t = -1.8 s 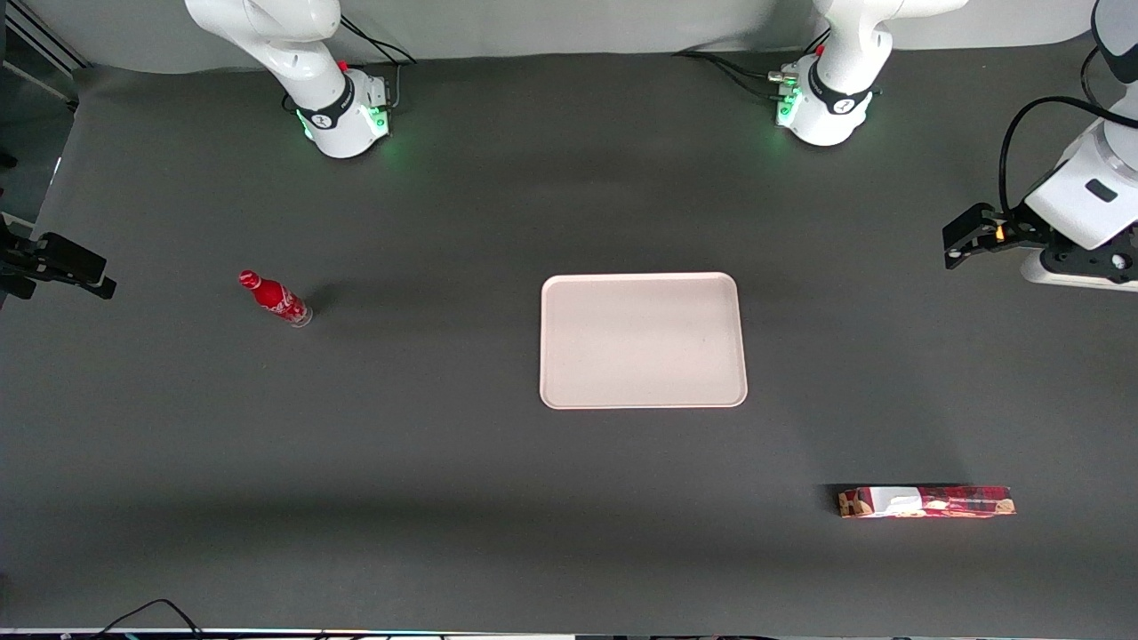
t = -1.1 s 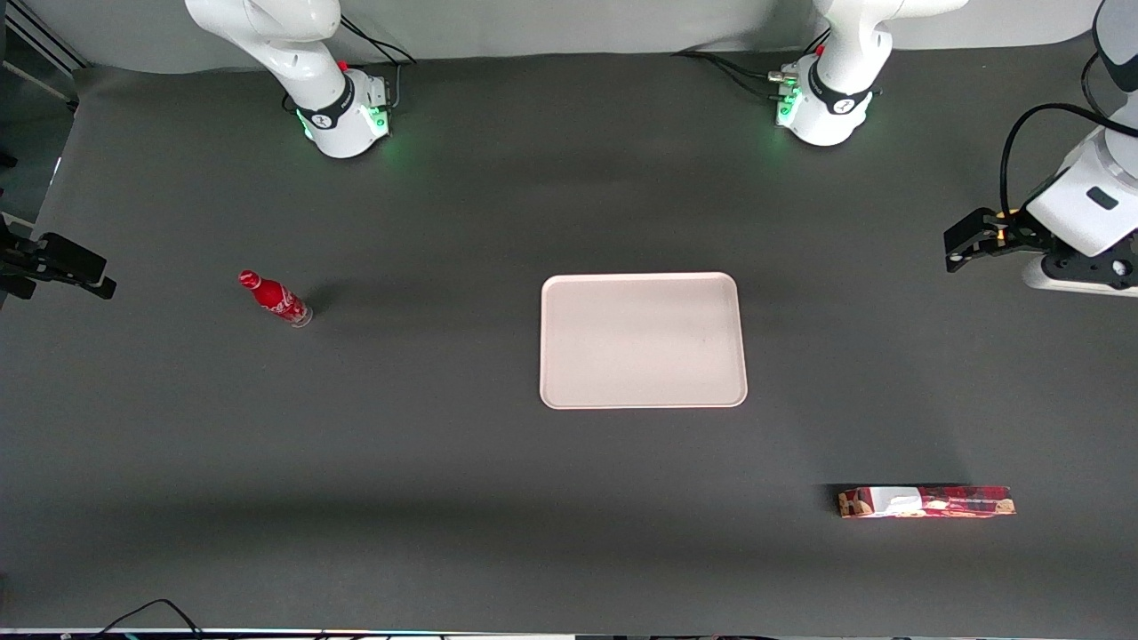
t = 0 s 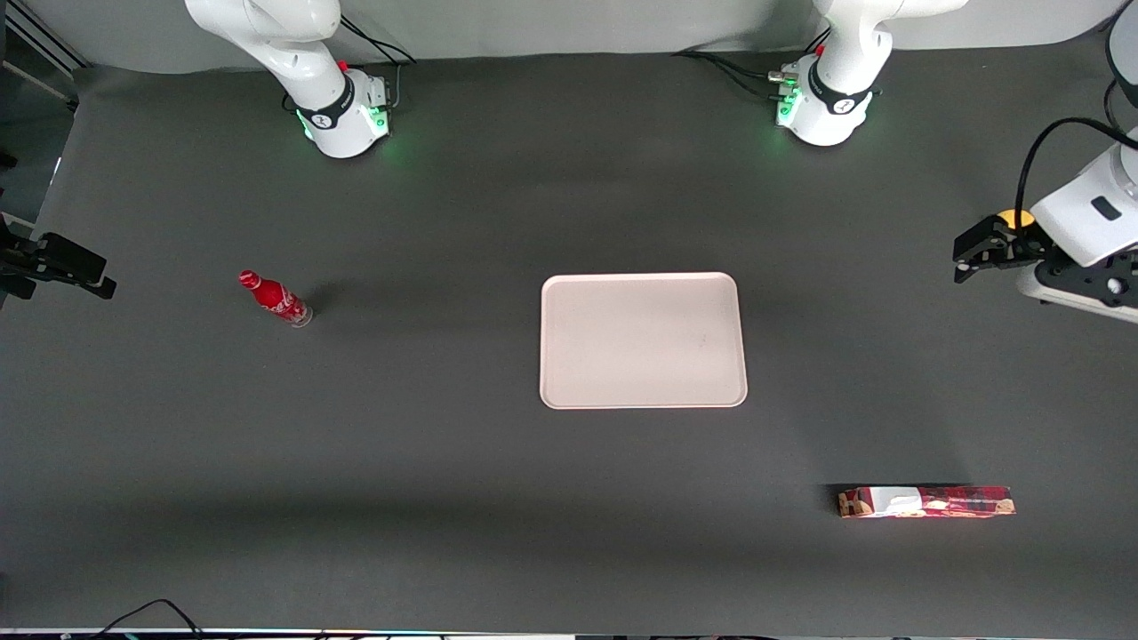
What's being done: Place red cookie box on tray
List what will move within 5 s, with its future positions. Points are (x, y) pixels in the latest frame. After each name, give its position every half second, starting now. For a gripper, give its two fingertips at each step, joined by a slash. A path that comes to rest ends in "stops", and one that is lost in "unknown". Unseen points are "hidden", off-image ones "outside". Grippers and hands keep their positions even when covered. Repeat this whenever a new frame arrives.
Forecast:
red cookie box: (926, 501) (926, 501) (926, 501) (926, 501) (926, 501) (926, 501) (926, 501) (926, 501) (927, 502) (938, 501) (966, 463)
gripper: (958, 279)/(1036, 300) (969, 321)/(1031, 370) (981, 390)/(1015, 454) (953, 425)/(972, 485) (923, 452)/(942, 507) (912, 460)/(932, 513) (912, 464)/(932, 516) (906, 465)/(924, 514) (914, 495)/(917, 504) (922, 504)/(924, 507) (956, 457)/(957, 460)

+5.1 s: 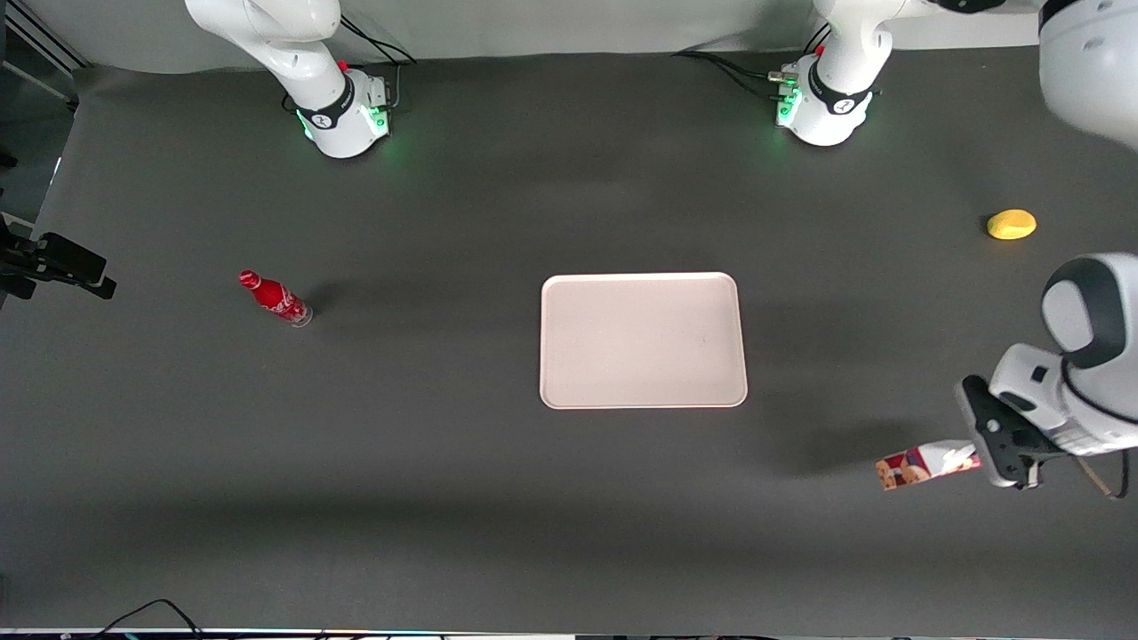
red cookie box: (971, 453) (981, 401) (947, 362) (825, 337) (776, 331) (747, 329) (719, 327) stops
gripper: (962, 446)/(963, 450) (995, 386)/(997, 390) (941, 360)/(944, 363) (822, 339)/(826, 340) (711, 322)/(715, 322) (716, 322)/(719, 322) (708, 328)/(711, 328) (695, 328)/(723, 327) (687, 329)/(734, 328) (721, 343)/(776, 348) (833, 302)/(906, 307)

